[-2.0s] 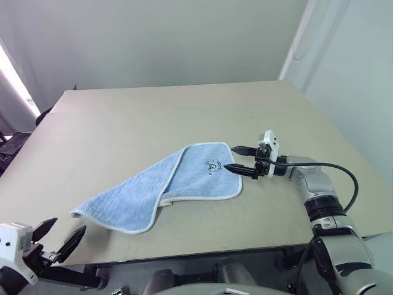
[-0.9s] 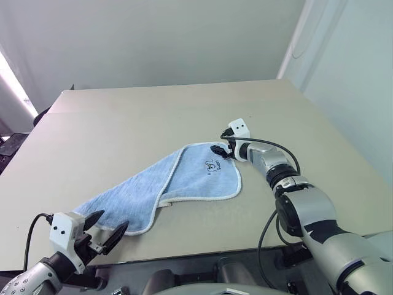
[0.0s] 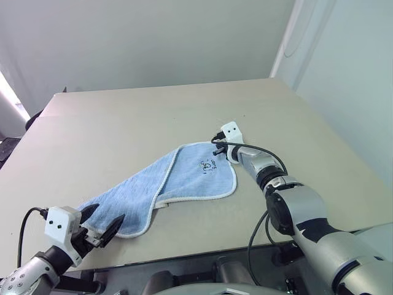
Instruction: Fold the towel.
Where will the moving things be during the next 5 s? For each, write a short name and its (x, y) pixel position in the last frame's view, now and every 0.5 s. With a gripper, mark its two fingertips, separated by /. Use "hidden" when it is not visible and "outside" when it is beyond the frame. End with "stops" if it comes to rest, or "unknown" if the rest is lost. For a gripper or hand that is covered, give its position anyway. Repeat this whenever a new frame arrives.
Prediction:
light blue towel: (159, 186) (157, 188) (157, 183) (157, 178) (152, 162) (162, 144) (170, 149) (164, 176) (164, 186) stops
left gripper: (99, 203)/(125, 214) (130, 218)/(149, 237) (114, 200)/(127, 211) (99, 181)/(105, 186) (77, 150)/(80, 152) (78, 147)/(81, 149) (77, 159)/(80, 161) (73, 187)/(75, 189) (82, 182)/(84, 184) (84, 168)/(94, 172) (90, 165)/(109, 175)
right gripper: (215, 144)/(217, 141) (212, 142)/(214, 140) (211, 136)/(212, 133) (209, 129)/(211, 127) (218, 115)/(220, 113) (232, 107)/(235, 105) (245, 123)/(249, 121) (252, 155)/(255, 152) (246, 164)/(249, 162) (233, 160)/(242, 156) (239, 155)/(253, 154)

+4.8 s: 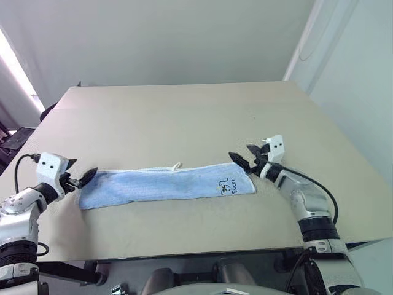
light blue towel: (166, 185) (166, 185) (166, 185) (164, 185) (166, 184) (185, 182) (185, 184) (185, 185) (184, 185) (184, 185) (181, 186)
left gripper: (77, 159)/(98, 167) (109, 173)/(126, 186) (129, 177)/(144, 191) (132, 177)/(148, 191) (129, 174)/(145, 187) (123, 171)/(140, 182) (124, 173)/(141, 184) (124, 176)/(141, 187) (122, 183)/(139, 194) (117, 181)/(134, 192) (109, 182)/(128, 191)
right gripper: (228, 152)/(246, 145) (255, 160)/(262, 167) (248, 177)/(252, 188) (238, 177)/(241, 182) (238, 172)/(241, 174) (246, 169)/(249, 170) (220, 175)/(222, 175) (195, 184)/(199, 181) (188, 187)/(190, 173) (183, 189)/(188, 174) (181, 194)/(186, 174)

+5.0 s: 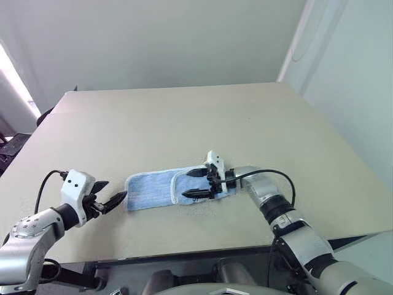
light blue towel: (181, 186) (184, 186) (188, 186) (189, 186) (187, 185) (185, 185) (189, 185) (176, 184) (151, 187) (152, 189) (164, 187)
left gripper: (109, 182)/(128, 191) (123, 186)/(136, 191) (138, 189)/(145, 191) (148, 192)/(151, 192) (145, 193)/(150, 192) (142, 193)/(148, 192) (149, 190)/(153, 190) (135, 186)/(138, 187) (110, 188)/(113, 190) (131, 186)/(134, 188) (167, 182)/(170, 183)
right gripper: (181, 194)/(186, 174) (189, 184)/(194, 167) (196, 174)/(201, 160) (202, 168)/(207, 156) (206, 169)/(211, 157) (210, 170)/(216, 158) (212, 168)/(219, 155) (213, 168)/(221, 155) (214, 169)/(222, 155) (214, 172)/(223, 159) (216, 172)/(226, 160)

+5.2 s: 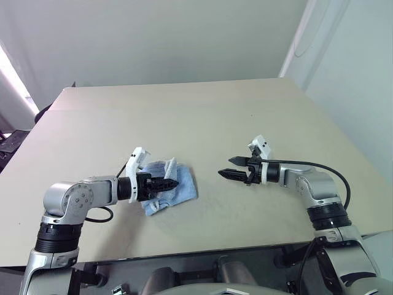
light blue towel: (165, 187) (165, 187) (165, 187) (168, 186) (166, 187) (164, 188) (159, 189) (157, 189) (138, 132) (154, 143) (160, 147)
left gripper: (176, 182)/(179, 183) (171, 171)/(181, 179) (157, 156)/(169, 167) (172, 166)/(184, 179) (168, 154)/(181, 166) (137, 163)/(150, 177) (128, 171)/(144, 182) (117, 173)/(133, 184) (81, 173)/(99, 178) (82, 179)/(101, 183) (83, 180)/(102, 185)
right gripper: (217, 171)/(228, 160) (216, 171)/(227, 159) (216, 167)/(227, 156) (215, 167)/(226, 156) (201, 176)/(208, 170) (178, 181)/(183, 181) (163, 185)/(168, 186) (166, 186)/(169, 186) (149, 130)/(152, 131) (157, 142)/(160, 143) (162, 145)/(166, 149)

